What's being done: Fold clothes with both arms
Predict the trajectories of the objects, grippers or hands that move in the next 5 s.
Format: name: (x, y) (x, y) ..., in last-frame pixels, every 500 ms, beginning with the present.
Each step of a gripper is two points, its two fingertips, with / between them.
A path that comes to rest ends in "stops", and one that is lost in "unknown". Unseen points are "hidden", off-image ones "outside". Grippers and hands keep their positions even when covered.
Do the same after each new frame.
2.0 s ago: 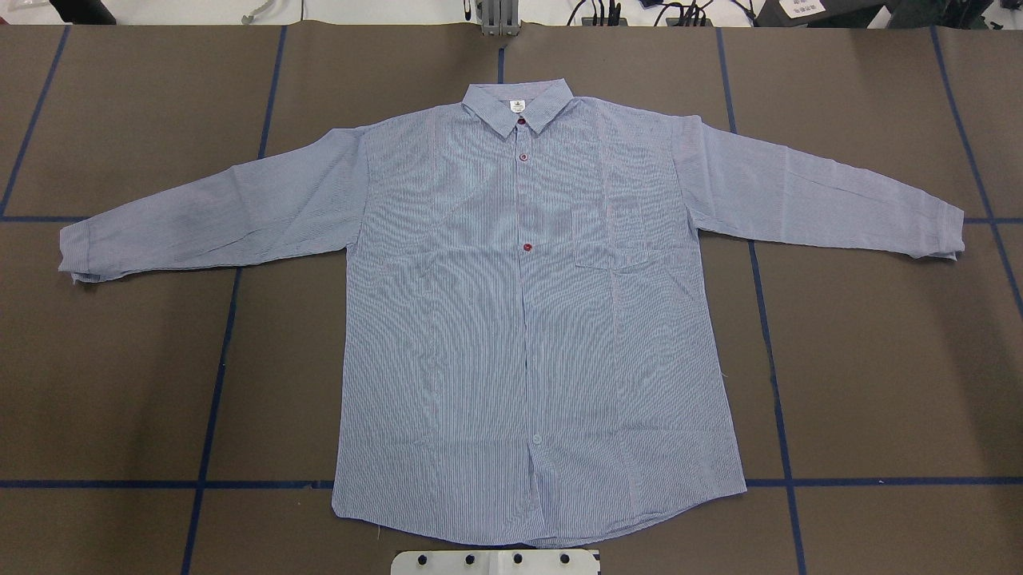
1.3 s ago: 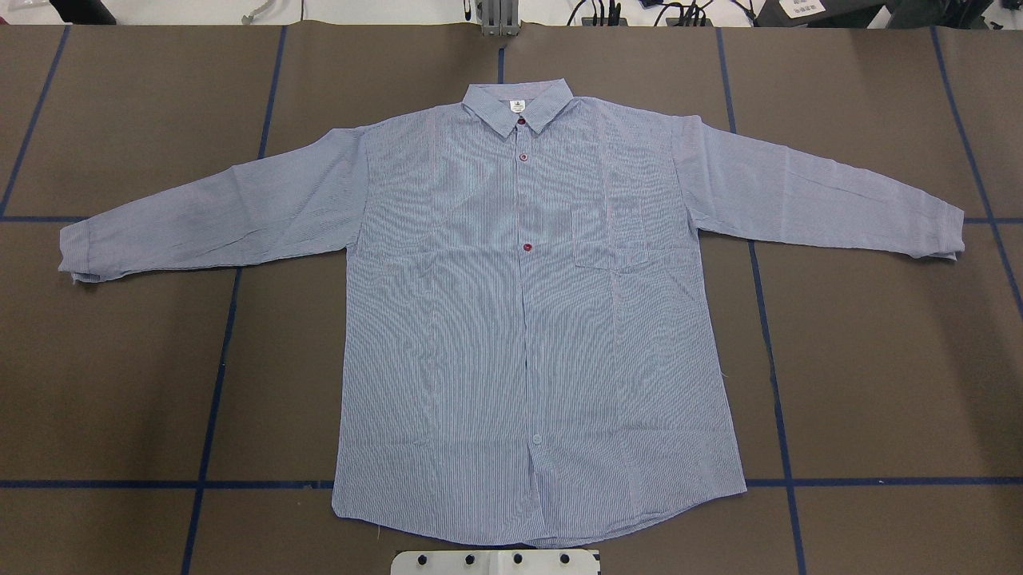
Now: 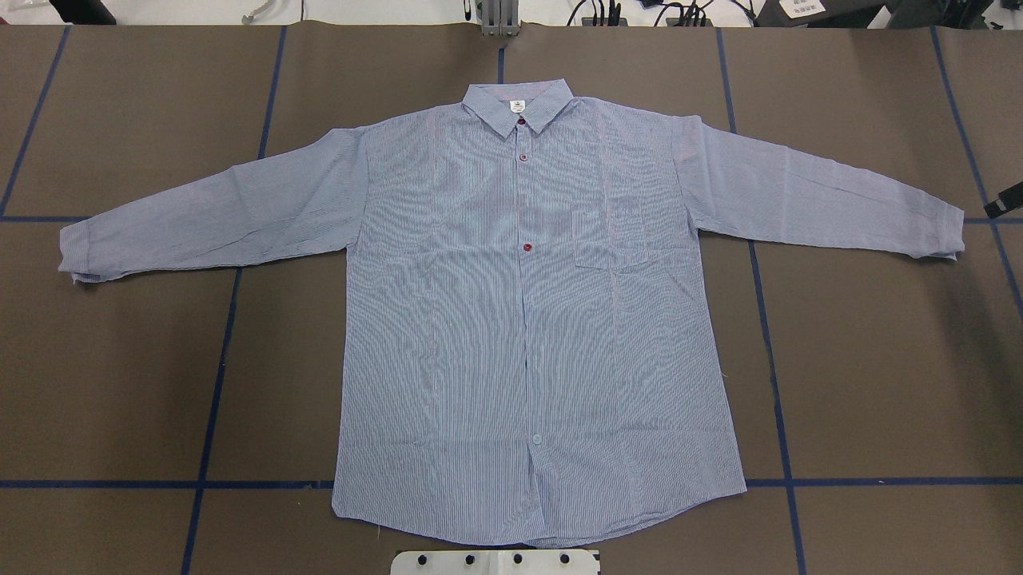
blue striped shirt: (524, 300) (524, 300) (524, 300) (524, 300) (524, 300) (524, 300) (523, 300) (517, 301) (510, 302) (503, 304) (494, 308)
robot's right gripper: (992, 213)/outside (954, 232)/(998, 221) (929, 244)/(973, 233) (918, 246)/(963, 234) (924, 253)/(969, 242) (925, 250)/(956, 242) (926, 228)/(932, 227) (940, 192)/(945, 191) (893, 115)/(897, 114) (724, 46)/(728, 46) (580, 83)/(585, 81)

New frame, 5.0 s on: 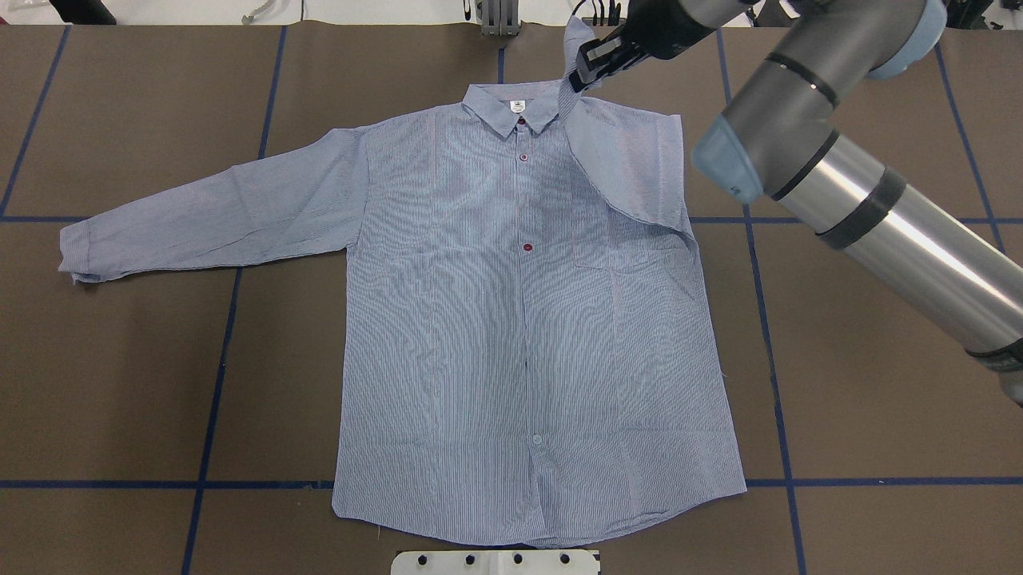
robot's left gripper: outside outside outside outside outside outside outside outside (0, 210)/(62, 205) (34, 242)/(88, 234) (46, 248)/(94, 243)
robot's right gripper: (577, 85)/(583, 83) (512, 139)/(518, 137) (461, 166)/(467, 163) (426, 190)/(451, 176) (416, 198)/(463, 171) (444, 185)/(493, 160) (515, 182)/(566, 160) (594, 142)/(656, 129) (681, 132)/(749, 127) (703, 135)/(771, 131) (703, 138)/(771, 134)

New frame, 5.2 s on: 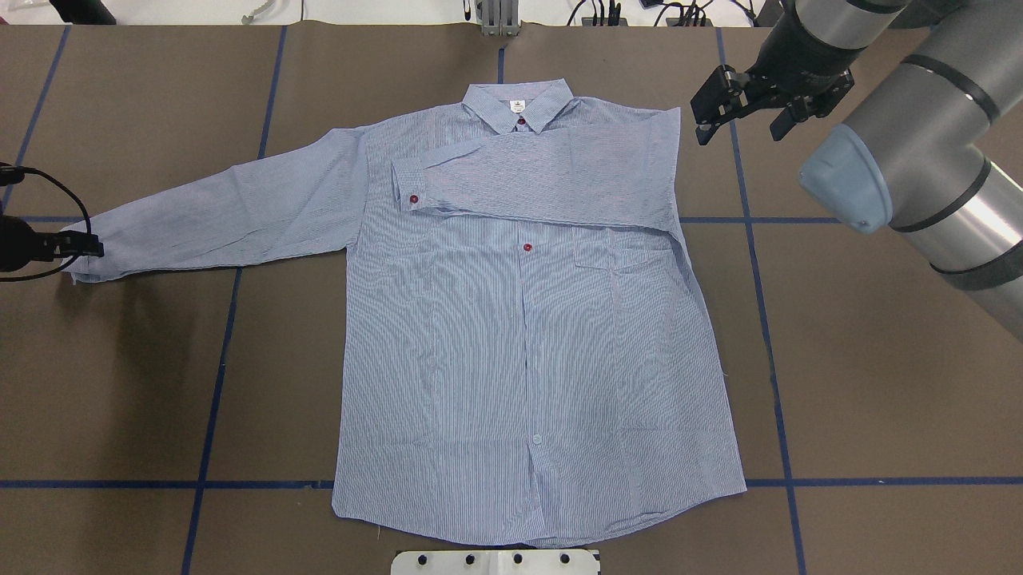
blue striped shirt: (494, 310) (494, 310) (494, 310) (494, 310) (496, 310) (498, 310) (503, 310) (514, 312) (527, 316) (533, 320) (533, 322)
robot's left gripper: (53, 254)/(99, 250) (59, 263)/(101, 260) (63, 269)/(88, 268) (60, 271)/(88, 270) (68, 273)/(92, 272) (97, 265)/(98, 265) (140, 219)/(141, 218) (208, 115)/(209, 115) (327, 42)/(327, 42) (432, 52)/(433, 51) (452, 70)/(453, 70)
robot's right gripper: (702, 140)/(769, 136) (699, 141)/(767, 136) (699, 142)/(766, 137) (695, 144)/(763, 140) (695, 145)/(763, 140) (697, 145)/(764, 140) (713, 144)/(780, 140) (770, 171)/(838, 168) (874, 203)/(942, 195) (908, 203)/(976, 193) (906, 200)/(974, 191)

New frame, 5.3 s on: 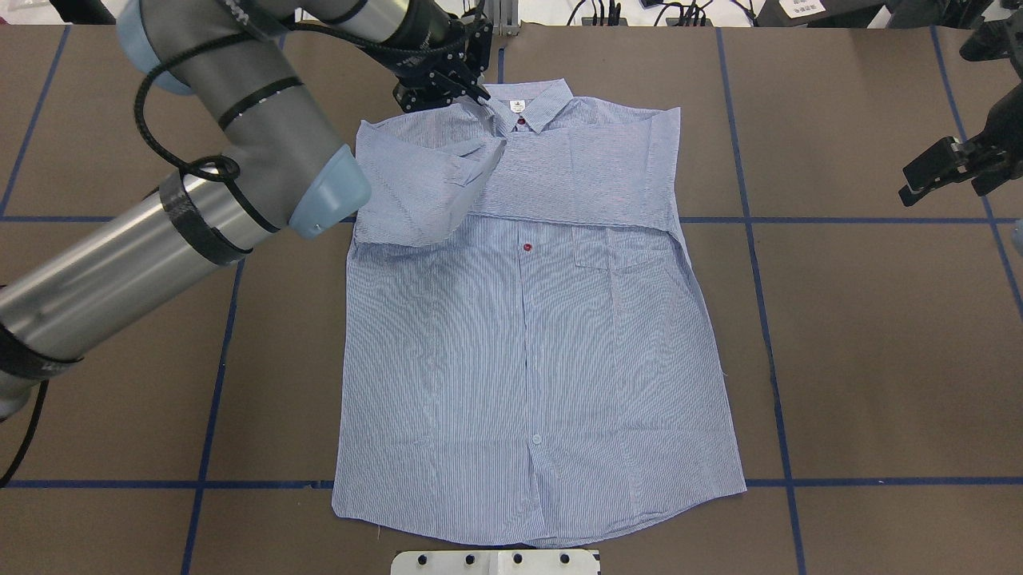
robot's left gripper: (488, 102)/(488, 101) (575, 171)/(575, 171) (582, 190)/(586, 188) (594, 212)/(643, 194) (590, 219)/(648, 199) (565, 216)/(615, 192) (564, 216)/(596, 196) (564, 200)/(582, 188) (552, 184)/(568, 173) (571, 189)/(587, 178) (579, 197)/(591, 188)
robot's right gripper: (906, 200)/(973, 191) (906, 202)/(974, 192) (905, 202)/(972, 192) (901, 203)/(967, 194) (898, 202)/(965, 194) (889, 192)/(954, 183) stops

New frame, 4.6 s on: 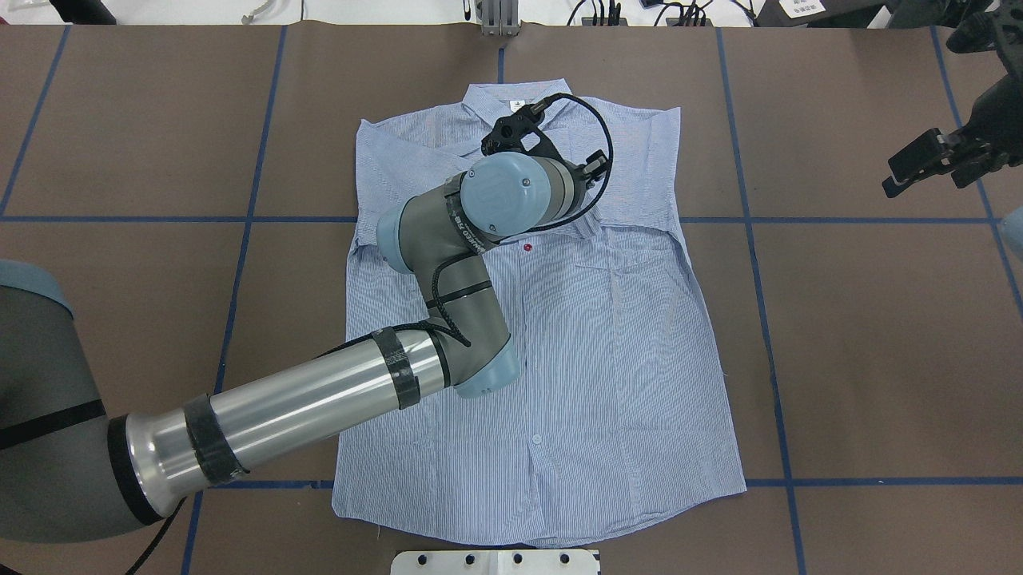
robot's left gripper: (573, 192)/(589, 181) (579, 196)/(591, 188) (584, 184)/(585, 184) (594, 155)/(595, 155) (603, 159)/(603, 159) (614, 179)/(615, 179) (628, 217)/(628, 217) (619, 228)/(643, 227) (583, 232)/(641, 228) (500, 233)/(557, 228) (391, 233)/(453, 230)
robot's right gripper: (888, 192)/(953, 183) (888, 192)/(952, 183) (887, 192)/(952, 183) (888, 192)/(952, 183) (888, 192)/(952, 183) (888, 193)/(952, 184) (889, 193)/(954, 184) (889, 193)/(954, 184) (886, 195)/(950, 187) (879, 202)/(945, 200) (810, 285)/(868, 291)

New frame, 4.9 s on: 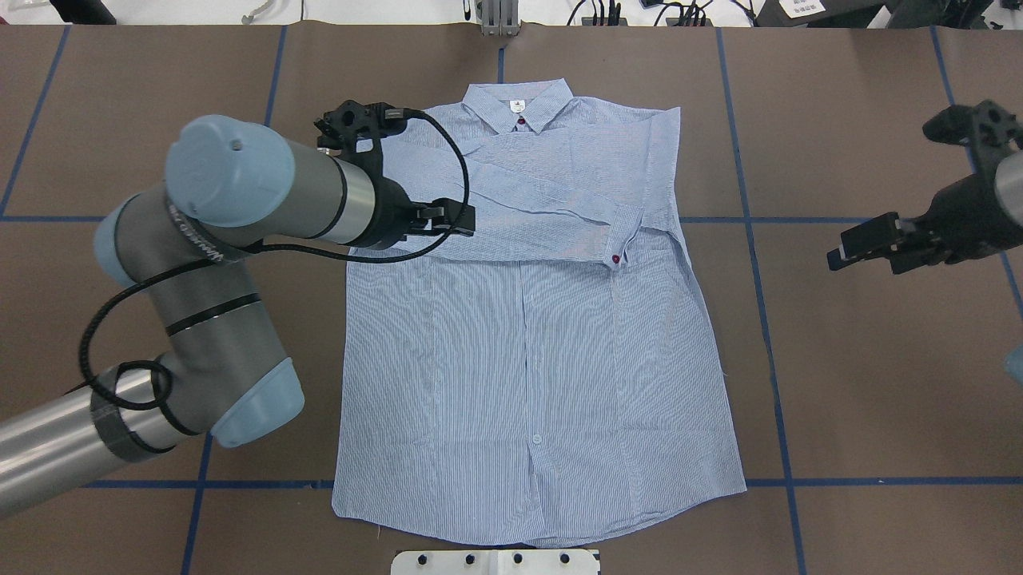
robot's left gripper: (413, 232)/(473, 228) (370, 237)/(432, 234) (360, 242)/(421, 240) (361, 244)/(422, 242) (362, 244)/(423, 242) (361, 243)/(423, 241) (361, 243)/(422, 240) (361, 243)/(422, 240) (359, 243)/(421, 241) (343, 257)/(404, 253) (319, 365)/(378, 357)
robot's right gripper: (832, 261)/(891, 264) (751, 353)/(810, 361) (705, 436)/(765, 440) (704, 463)/(759, 468) (710, 470)/(756, 474) (714, 474)/(751, 477) (720, 481)/(746, 483) (723, 481)/(744, 483) (728, 482)/(729, 482) (721, 480)/(722, 480) (709, 470)/(710, 470)

